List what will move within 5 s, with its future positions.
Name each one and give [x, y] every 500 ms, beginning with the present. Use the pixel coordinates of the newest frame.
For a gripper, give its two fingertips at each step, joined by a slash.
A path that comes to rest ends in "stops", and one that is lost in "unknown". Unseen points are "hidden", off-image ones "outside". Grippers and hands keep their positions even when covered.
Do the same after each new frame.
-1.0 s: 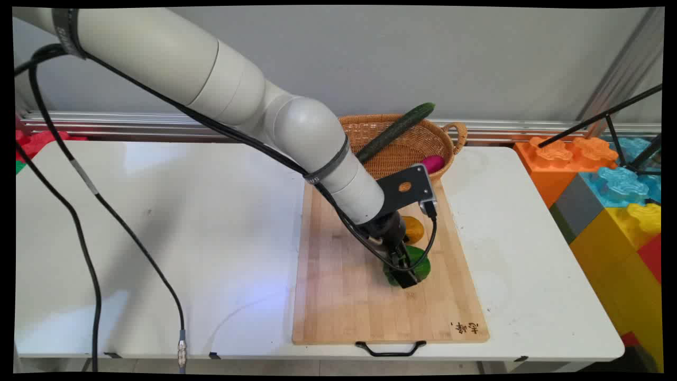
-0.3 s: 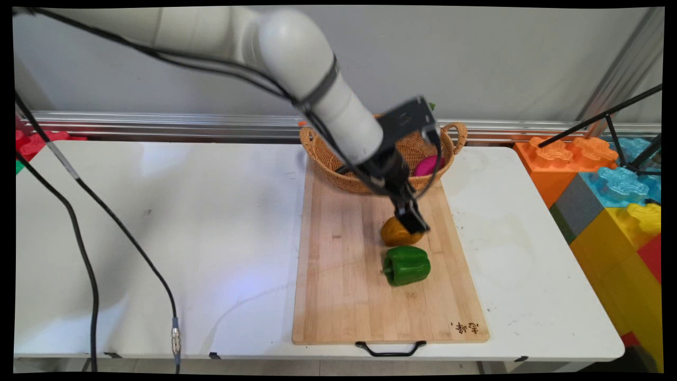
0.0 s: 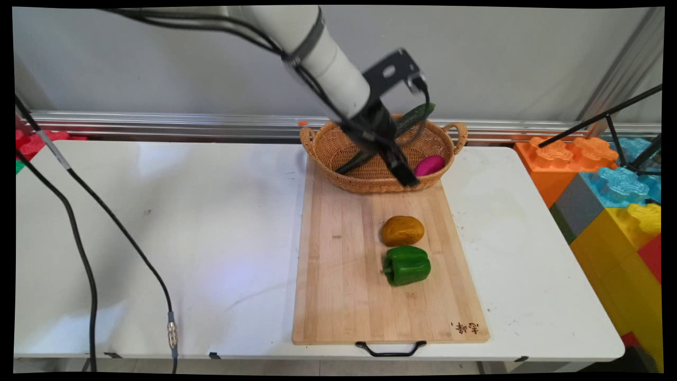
long green cucumber: [386, 138] [386, 138] [386, 138] [386, 138] [387, 130] [389, 118] [401, 93] [420, 106] [424, 162] [399, 231] [373, 276]
black robot gripper: [411, 186]/[403, 167] [410, 145]/[395, 129] [404, 142]/[389, 127] [399, 144]/[384, 131] [397, 136]/[385, 125] [396, 123]/[386, 113] [404, 101]/[397, 89] [419, 117]/[412, 102] [415, 173]/[411, 156] [382, 241]/[384, 223] [354, 285]/[361, 265]

